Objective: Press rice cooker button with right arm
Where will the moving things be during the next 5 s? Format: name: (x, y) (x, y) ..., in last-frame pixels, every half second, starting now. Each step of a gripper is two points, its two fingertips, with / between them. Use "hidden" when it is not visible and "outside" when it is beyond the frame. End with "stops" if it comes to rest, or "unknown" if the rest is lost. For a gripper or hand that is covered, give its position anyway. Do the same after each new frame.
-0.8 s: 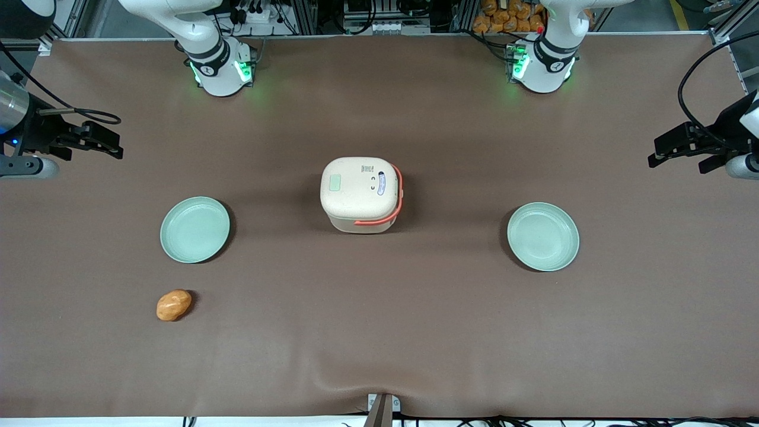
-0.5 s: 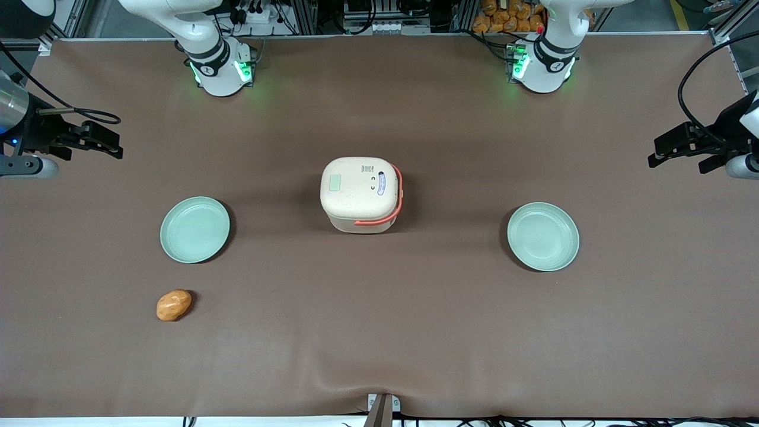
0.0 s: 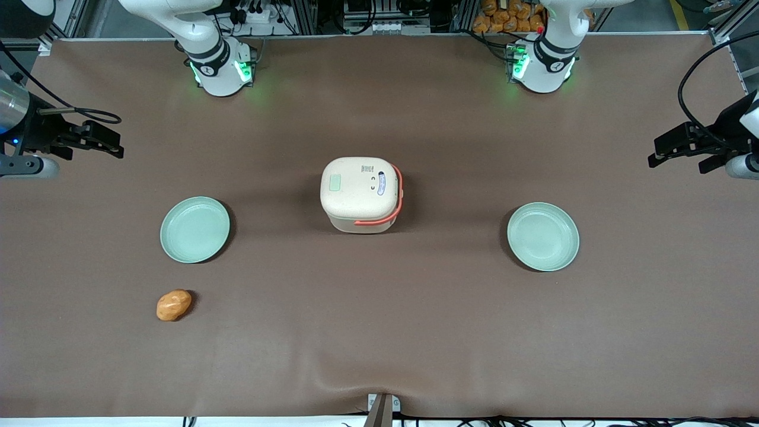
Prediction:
gripper: (74, 155)/(121, 154) (109, 154)/(156, 147) (198, 164)/(239, 160) (270, 176)/(280, 174) (306, 183)/(307, 183) (327, 183)/(327, 183) (331, 182)/(331, 182) (332, 182)/(332, 182) (332, 183)/(333, 183) (323, 185)/(335, 183) (279, 183)/(319, 175)

